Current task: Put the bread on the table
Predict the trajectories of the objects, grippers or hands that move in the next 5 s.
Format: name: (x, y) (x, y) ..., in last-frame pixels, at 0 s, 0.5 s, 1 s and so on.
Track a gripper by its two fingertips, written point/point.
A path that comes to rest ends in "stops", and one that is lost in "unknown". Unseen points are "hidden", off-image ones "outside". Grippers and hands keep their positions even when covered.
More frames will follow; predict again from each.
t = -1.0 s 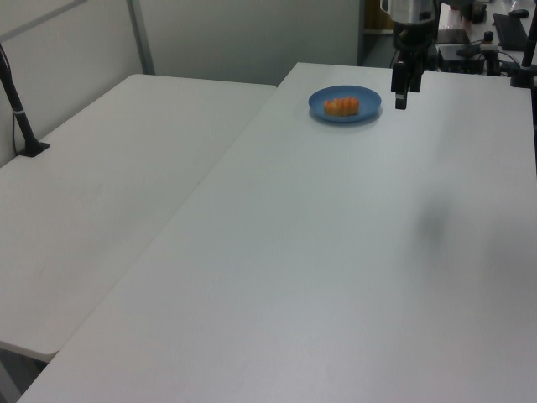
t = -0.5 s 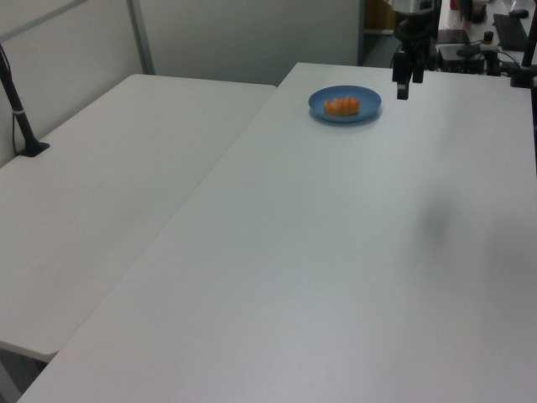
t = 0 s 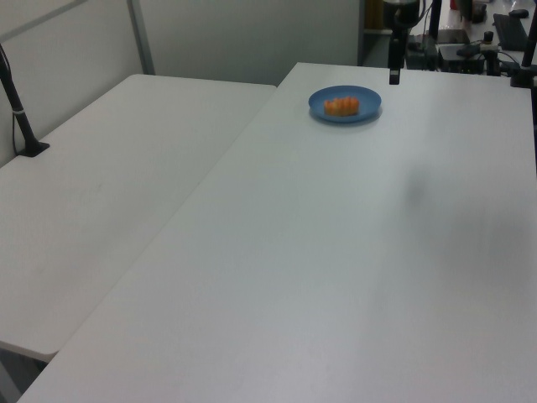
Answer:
orange bread roll: (341, 106) (341, 106) (341, 106) (341, 106) (341, 106) (340, 105) (341, 88) (342, 64) (350, 66) (353, 120) (372, 213)
gripper: (399, 69)/(394, 85) (367, 72)/(363, 89) (346, 76)/(341, 95) (344, 93)/(338, 113) (347, 93)/(341, 113) (343, 100)/(340, 111) (340, 94)/(339, 98) (343, 60)/(342, 62) (348, 65)/(346, 67) (352, 119)/(351, 121) (371, 214)/(369, 218)

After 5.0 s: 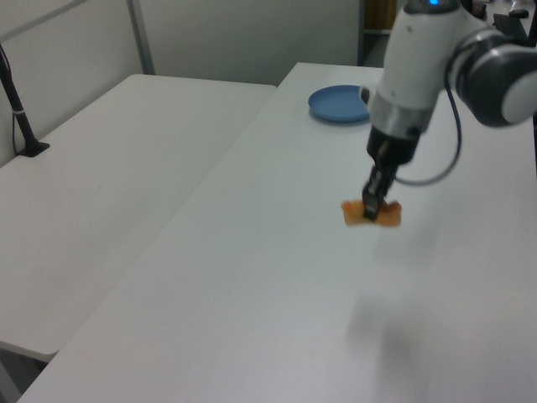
orange bread roll: (372, 213) (399, 331) (425, 396) (414, 401) (409, 401) (407, 401) stops
gripper: (371, 215)/(369, 218) (396, 328)/(395, 333) (423, 399)/outside outside outside (414, 401)/outside (412, 399)/outside (399, 364)/outside (395, 218)/(374, 249) (392, 107)/(372, 126) (409, 69)/(391, 84)

